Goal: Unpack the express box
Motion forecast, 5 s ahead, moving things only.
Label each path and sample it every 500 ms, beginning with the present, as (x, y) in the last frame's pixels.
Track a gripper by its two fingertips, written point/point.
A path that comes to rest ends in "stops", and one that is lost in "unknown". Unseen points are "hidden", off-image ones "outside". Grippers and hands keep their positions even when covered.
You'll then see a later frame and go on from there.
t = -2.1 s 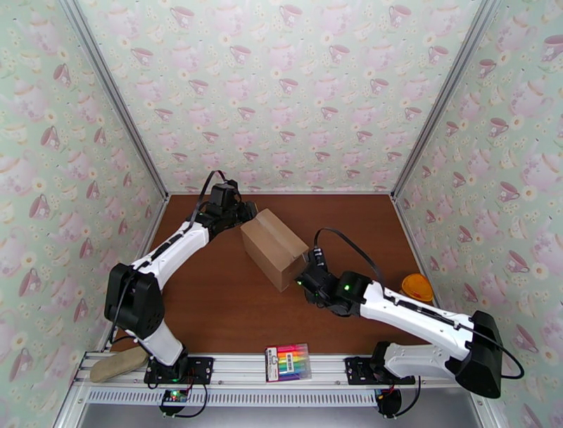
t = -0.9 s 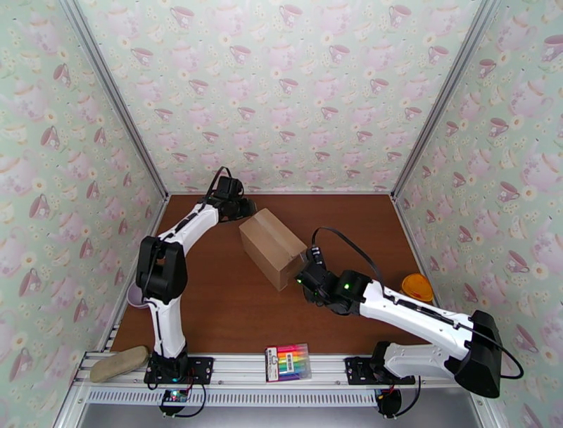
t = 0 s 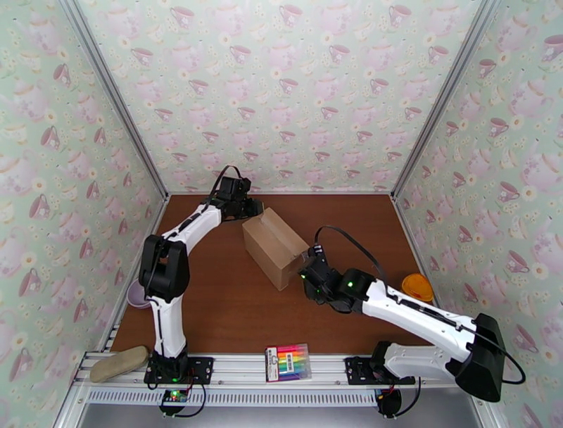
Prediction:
left gripper: (263, 211)/(262, 203) (264, 211)/(264, 203) (266, 211)/(265, 203) (267, 210)/(267, 203) (267, 210)/(267, 202) (267, 210)/(267, 202) (258, 219)/(258, 211) (249, 230)/(248, 222) (259, 257)/(257, 249) (269, 272)/(267, 264) (274, 271)/(273, 263)

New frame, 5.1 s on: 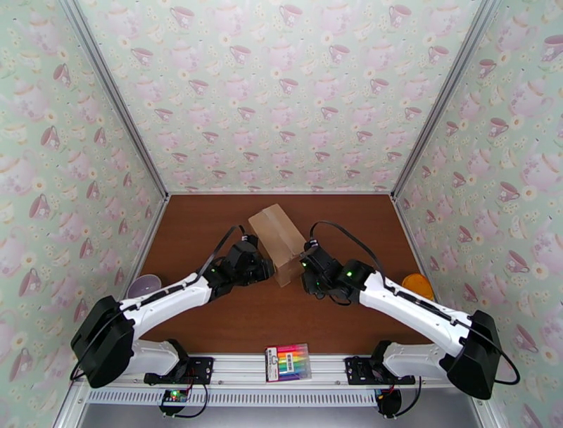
left gripper: (275, 270)/(274, 263) (277, 272)/(275, 265) (279, 274)/(277, 267) (279, 273)/(277, 266) (278, 271)/(276, 264) (278, 269)/(276, 262) (278, 269)/(276, 262) (279, 270)/(277, 263) (280, 270)/(279, 263) (283, 268)/(281, 261) (275, 253)/(273, 245)
right gripper: (305, 273)/(311, 271) (305, 273)/(310, 272) (304, 274)/(310, 272) (303, 275)/(308, 273) (301, 276)/(306, 275) (299, 277)/(304, 276) (297, 278)/(303, 276) (297, 278)/(303, 277) (295, 281)/(300, 279) (291, 283)/(297, 281) (288, 283)/(294, 282)

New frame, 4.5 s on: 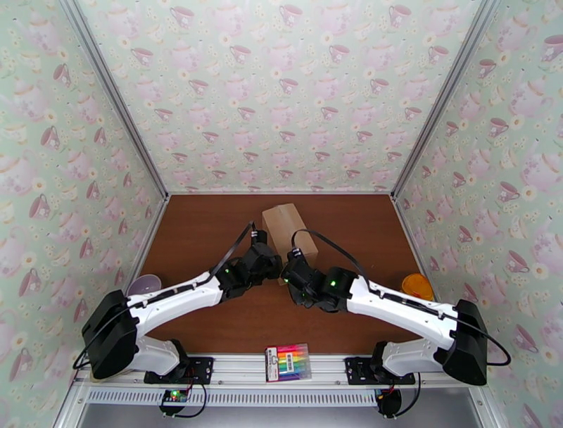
yellow utility knife: hidden hidden hidden hidden (293, 277) (302, 278) (309, 274) (310, 270) (302, 266) (300, 261) (301, 260)
left gripper: (283, 268)/(281, 261) (274, 252)/(272, 244) (275, 241)/(272, 233) (282, 233)/(279, 225) (287, 226)/(285, 219) (285, 225)/(283, 218) (286, 217)/(283, 209) (286, 233)/(283, 225) (291, 251)/(289, 242) (299, 257)/(296, 247) (302, 256)/(299, 248)
right gripper: (291, 283)/(296, 281) (288, 283)/(293, 282) (288, 284)/(293, 282) (290, 284)/(295, 282) (293, 284)/(298, 282) (302, 287)/(307, 285) (309, 284)/(314, 282) (310, 281)/(315, 279) (303, 278)/(309, 276) stops

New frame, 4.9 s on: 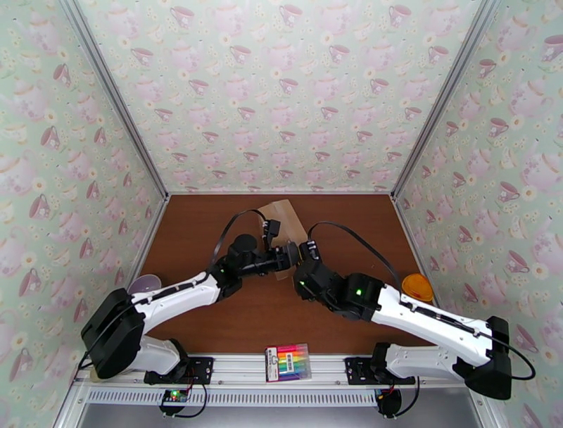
yellow utility knife: (301, 260) (303, 259) (304, 257) (304, 252) (301, 235) (284, 210) (279, 192) (283, 185) stops
left gripper: (302, 256)/(299, 247) (303, 257)/(300, 249) (304, 257)/(301, 249) (304, 251)/(301, 243) (299, 227)/(295, 220) (280, 200)/(276, 193) (273, 184)/(269, 178) (277, 179)/(272, 173) (281, 180)/(276, 174) stops
right gripper: (303, 274)/(308, 272) (302, 273)/(311, 271) (299, 272)/(314, 269) (293, 274)/(315, 267) (299, 268)/(310, 257) (301, 239)/(306, 230) (297, 216)/(302, 207) (297, 210)/(300, 197) (298, 208)/(299, 192) (298, 204)/(298, 188) (298, 201)/(297, 187)

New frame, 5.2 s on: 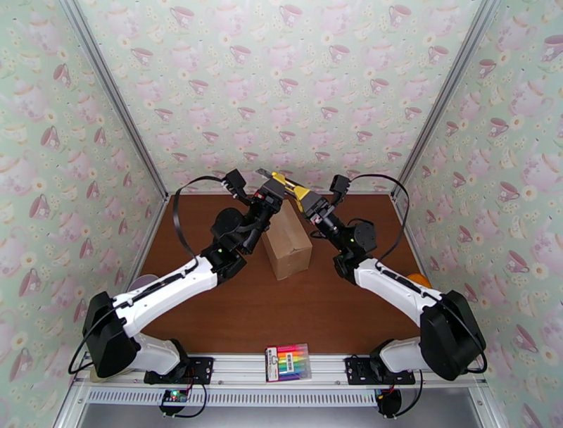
brown cardboard box: (284, 240) (284, 240) (284, 240) (284, 240) (284, 240) (284, 240) (291, 245) (303, 254) (307, 258) stops
yellow utility knife: (284, 185) (283, 189) (292, 193) (301, 196) (309, 201) (315, 211) (323, 222) (331, 234) stops
left gripper: (281, 180)/(275, 173) (288, 194)/(281, 188) (274, 196)/(268, 189) (261, 198)/(256, 191) (254, 197)/(249, 190) (270, 191)/(267, 184) (283, 201)/(281, 195) (289, 211)/(287, 204) (274, 210)/(270, 201) (274, 223)/(271, 214) (274, 233)/(271, 225)
right gripper: (297, 201)/(296, 187) (294, 198)/(296, 190) (298, 200)/(300, 193) (302, 203)/(305, 196) (306, 206)/(310, 200) (312, 215)/(316, 208) (320, 227)/(324, 219) (326, 239)/(331, 231) stops

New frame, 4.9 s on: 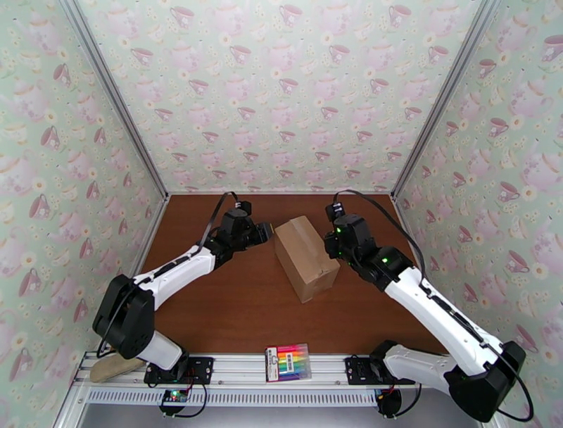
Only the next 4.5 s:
yellow utility knife: (334, 237) (331, 238) (324, 229) (306, 223) (298, 223) (298, 222) (297, 223) (298, 223) (299, 225) (300, 227)
left gripper: (274, 233)/(271, 225) (275, 233)/(273, 225) (280, 236)/(277, 227) stops
right gripper: (327, 241)/(332, 235) (323, 242)/(328, 236) (315, 234)/(320, 228) (299, 229)/(305, 223) (291, 229)/(296, 223) (291, 228)/(296, 222) (290, 228)/(296, 222) (290, 229)/(296, 222) (291, 231)/(296, 225) (293, 233)/(298, 227)

